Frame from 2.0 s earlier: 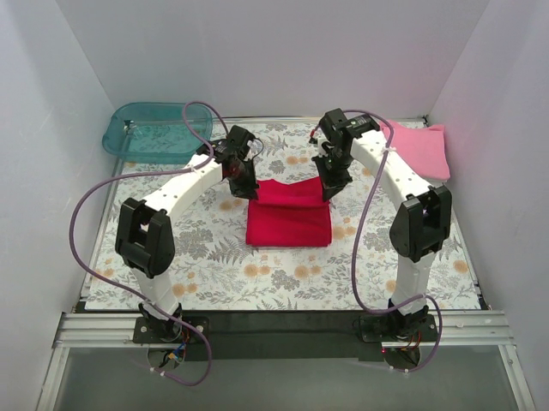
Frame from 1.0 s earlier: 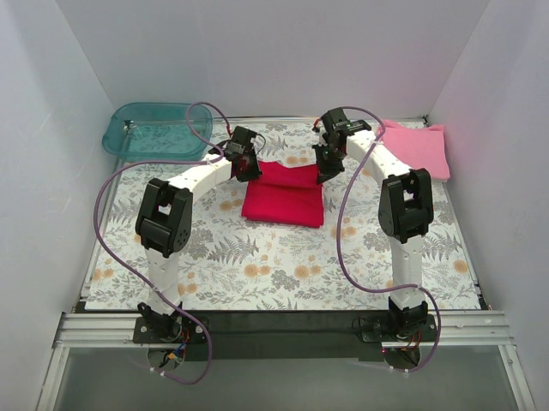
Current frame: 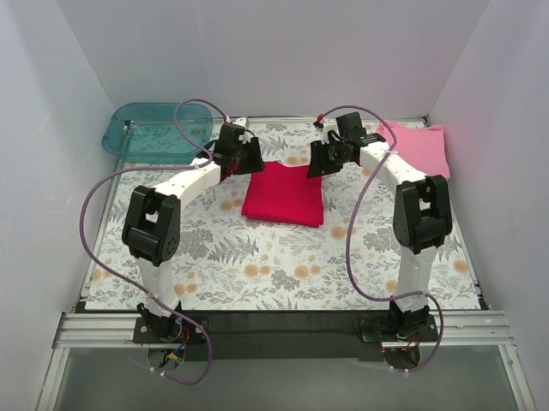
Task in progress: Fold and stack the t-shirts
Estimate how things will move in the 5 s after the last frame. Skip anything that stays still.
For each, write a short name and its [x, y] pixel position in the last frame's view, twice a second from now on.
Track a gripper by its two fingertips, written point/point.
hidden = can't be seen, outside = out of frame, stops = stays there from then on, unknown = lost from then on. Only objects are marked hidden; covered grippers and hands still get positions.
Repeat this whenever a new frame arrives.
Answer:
robot's left gripper: [258, 171]/[266, 162] [265, 165]/[268, 160] [261, 164]/[267, 153] [260, 183]/[266, 172] [257, 209]/[260, 203] [254, 199]/[270, 186] [301, 212]/[319, 213] [316, 223]/[329, 226] [324, 224]/[324, 224] [319, 218]/[319, 218] [319, 212]/[319, 212]
robot's right gripper: [308, 175]/[314, 173] [310, 168]/[315, 169] [314, 162]/[317, 165] [298, 195]/[302, 198] [307, 208]/[310, 211] [328, 192]/[336, 194] [370, 194]/[397, 203] [372, 206]/[398, 217] [369, 206]/[393, 217] [357, 201]/[377, 216] [323, 196]/[338, 213]

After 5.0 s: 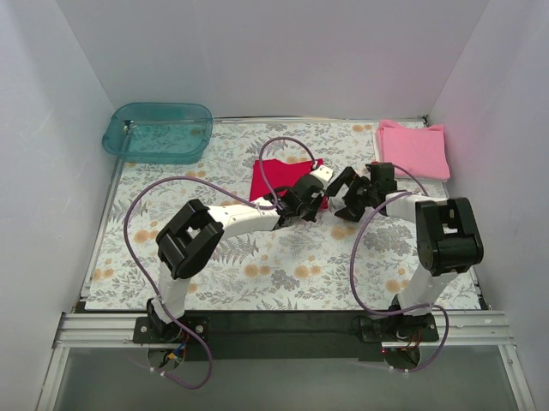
red t-shirt: [287, 189] [289, 190] [293, 189] [321, 164] [354, 139] [372, 133] [386, 137] [400, 146] [402, 146] [405, 146] [407, 146]
robot's left gripper: [319, 212]/[319, 212] [322, 211]/[322, 211] [312, 213]/[327, 207] [253, 197]/[270, 179] [216, 226]/[232, 202] [215, 232]/[231, 208] [215, 235]/[231, 211] [213, 238]/[230, 215] stops
robot's right gripper: [321, 195]/[335, 211] [297, 195]/[306, 204] [307, 199]/[308, 199] [338, 160]/[339, 160] [368, 133]/[369, 132] [389, 123]/[389, 122] [416, 131]/[417, 131] [421, 151]/[422, 151] [425, 153]/[426, 153] [426, 150]/[427, 150] [432, 144]/[435, 144]

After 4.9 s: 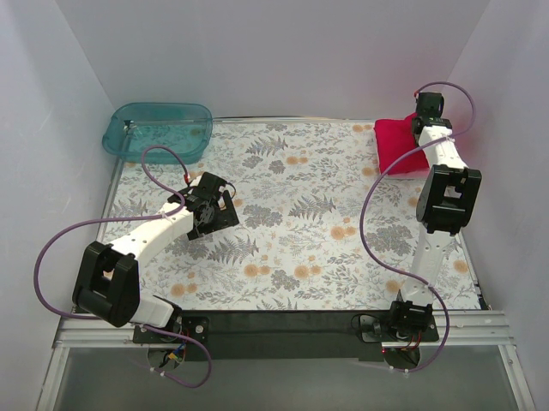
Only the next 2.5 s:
robot's left gripper: [212, 240]/[229, 216] [212, 240]/[229, 216] [212, 236]/[229, 212] [194, 211]/[206, 183] [146, 216]/[142, 193] [167, 219]/[165, 195]
robot's right gripper: [432, 144]/[434, 143] [437, 151]/[450, 150] [457, 145]/[474, 145] [460, 133]/[498, 145] [440, 188]/[480, 201] [421, 202]/[460, 210]

